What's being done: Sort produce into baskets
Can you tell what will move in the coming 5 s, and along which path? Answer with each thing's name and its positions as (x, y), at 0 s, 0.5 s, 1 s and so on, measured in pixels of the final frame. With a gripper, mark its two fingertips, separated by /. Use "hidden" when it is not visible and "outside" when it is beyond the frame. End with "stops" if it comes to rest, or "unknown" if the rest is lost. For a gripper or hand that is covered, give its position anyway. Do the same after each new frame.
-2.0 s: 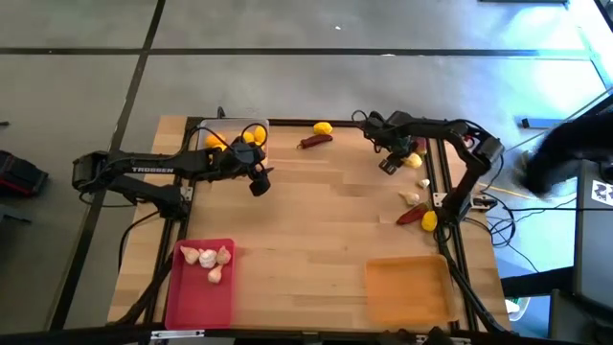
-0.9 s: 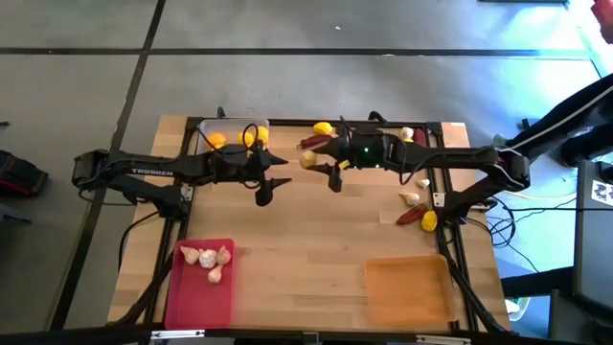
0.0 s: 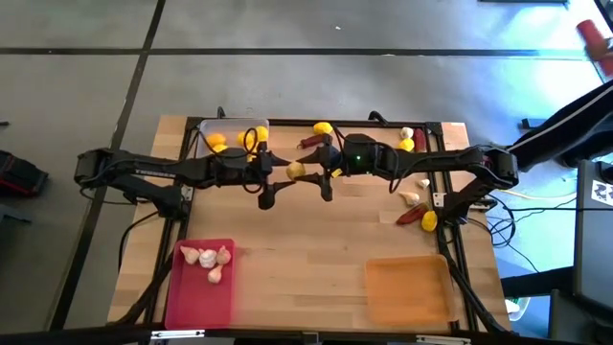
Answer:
pale yellow potato: (296, 171) (295, 172) (295, 171) (294, 169) (277, 159) (249, 144) hidden hidden hidden hidden hidden
robot's left gripper: (292, 164)/(295, 181) (294, 165)/(296, 183) (294, 164)/(296, 181) (294, 165)/(296, 178) (275, 155)/(280, 167) (237, 142)/(247, 149) (235, 152)/(244, 157) (233, 151)/(244, 158) (235, 143)/(248, 153) (259, 147)/(269, 162) (269, 159)/(276, 176)
robot's right gripper: (296, 177)/(297, 166) (295, 178)/(295, 166) (295, 177)/(295, 165) (295, 177)/(296, 161) (318, 179)/(322, 160) (323, 185)/(329, 167) (321, 188)/(326, 170) (321, 188)/(326, 170) (320, 187)/(325, 170) (324, 183)/(330, 166) (365, 167)/(375, 151)

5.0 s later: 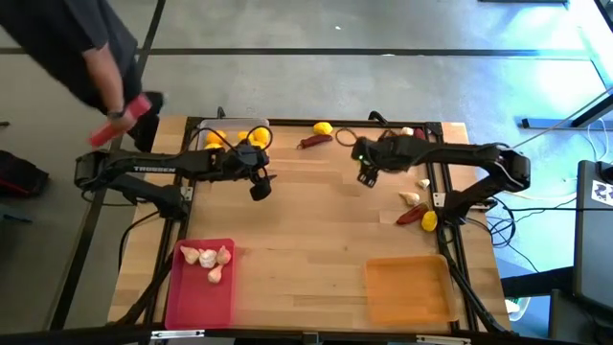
robot's right gripper: (365, 167)/(375, 151) (388, 147)/(402, 135) (394, 148)/(410, 140) (396, 144)/(411, 138) (398, 150)/(412, 145) (394, 153)/(406, 148) (380, 164)/(390, 158) (364, 185)/(369, 173) (360, 183)/(368, 173) stops

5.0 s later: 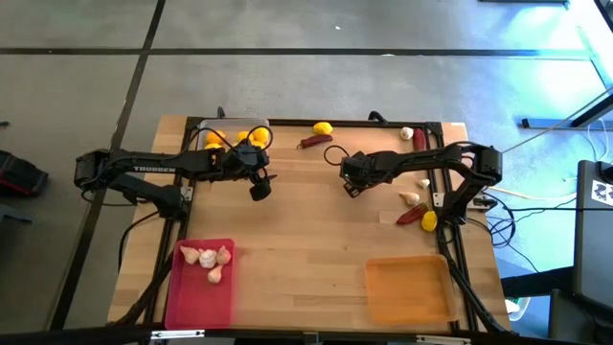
robot's left gripper: (269, 159)/(276, 176) (269, 159)/(276, 176) (278, 161)/(283, 178) (292, 165)/(295, 184) (311, 180)/(310, 201) (312, 183)/(311, 199) (311, 185)/(310, 197) (275, 157)/(280, 168) (239, 137)/(248, 144) (225, 133)/(234, 139) (223, 138)/(231, 144)
robot's right gripper: (359, 182)/(370, 174) (364, 180)/(369, 175) (353, 171)/(358, 165) (321, 166)/(324, 159) (308, 183)/(310, 174) (306, 193)/(306, 183) (307, 195)/(307, 178) (324, 178)/(329, 162) stops

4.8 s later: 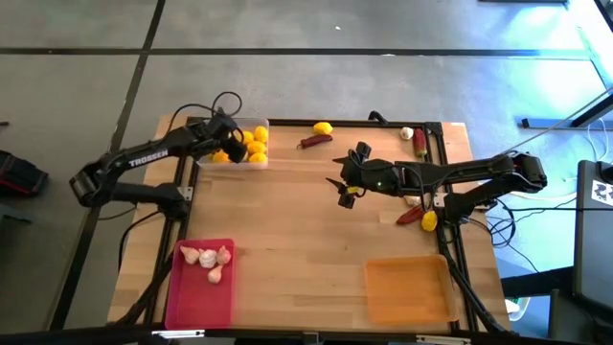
dark red chili pepper: (315, 141) (315, 141) (315, 141) (315, 141) (315, 141) (315, 141) (315, 141) (315, 141) (317, 143) (319, 147) (326, 161)
robot's left gripper: (223, 135)/(232, 141) (225, 139)/(233, 146) (220, 135)/(234, 146) (242, 137)/(253, 150) (265, 154)/(272, 169) (286, 149)/(293, 165) (300, 138)/(308, 152) (304, 133)/(311, 145) (307, 142)/(310, 148) (310, 146)/(311, 152) (317, 159)/(318, 165)
robot's right gripper: (327, 178)/(333, 161) (327, 178)/(333, 161) (327, 178)/(333, 161) (327, 178)/(333, 161) (326, 177)/(332, 161) (327, 178)/(333, 161) (331, 180)/(337, 164) (337, 183)/(343, 167) (337, 183)/(343, 167) (342, 187)/(348, 172) (354, 196)/(359, 180)

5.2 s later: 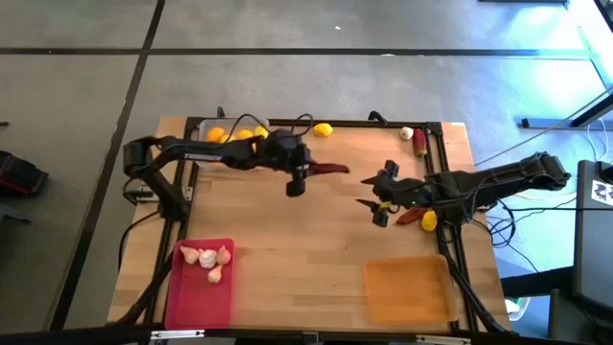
dark red chili pepper: (328, 169) (337, 185) (340, 196) (340, 195) (343, 200) (358, 220) (383, 250) hidden hidden hidden hidden
robot's left gripper: (318, 166)/(318, 173) (327, 183)/(326, 191) (330, 192)/(329, 200) (330, 192)/(329, 200) (321, 189)/(319, 205) (305, 192)/(303, 208) stops
robot's right gripper: (357, 199)/(361, 183) (349, 205)/(351, 188) (341, 202)/(343, 184) (341, 196)/(342, 192) (344, 197)/(345, 192) (356, 218)/(355, 212) (382, 255)/(381, 250) (397, 275)/(397, 270) (408, 277)/(408, 273) (408, 271)/(409, 265) (403, 276)/(406, 263)

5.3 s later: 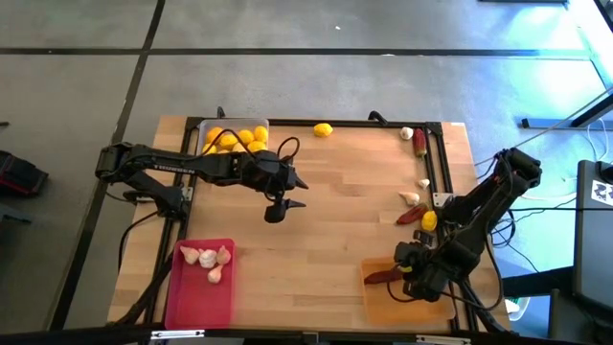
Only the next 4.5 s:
red chili pepper: (413, 215) hidden hidden hidden hidden hidden hidden hidden (385, 269) (384, 279)
robot's right gripper: (400, 273)/(403, 260) (400, 236)/(403, 226) (404, 230)/(408, 219) (403, 224)/(407, 210) (403, 217)/(404, 214) (393, 216)/(394, 214) (379, 220)/(380, 217) (378, 242)/(378, 239) (384, 269)/(385, 266) (382, 287)/(382, 284)

